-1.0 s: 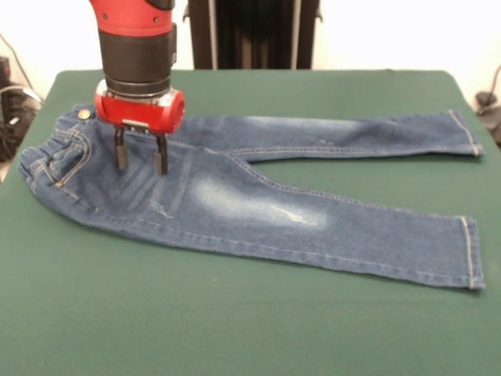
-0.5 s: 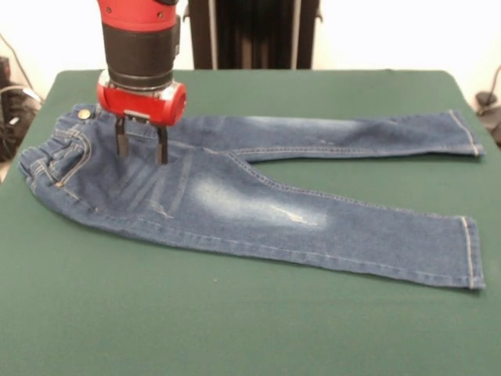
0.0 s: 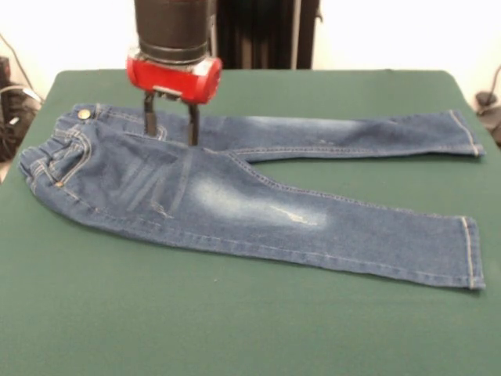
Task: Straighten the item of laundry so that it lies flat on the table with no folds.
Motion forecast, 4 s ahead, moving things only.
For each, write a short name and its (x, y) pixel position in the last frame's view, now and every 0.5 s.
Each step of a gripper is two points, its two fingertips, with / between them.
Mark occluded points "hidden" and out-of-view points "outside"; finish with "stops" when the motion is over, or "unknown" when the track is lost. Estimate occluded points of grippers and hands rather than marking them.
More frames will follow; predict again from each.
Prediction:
gripper: (191, 144)/(161, 136) (263, 149)/(234, 142) (317, 177)/(291, 167) (339, 194)/(316, 182) (350, 194)/(326, 181) (378, 162)/(351, 149) (362, 127)/(333, 114) (189, 112)/(168, 96) (57, 102)/(40, 85)

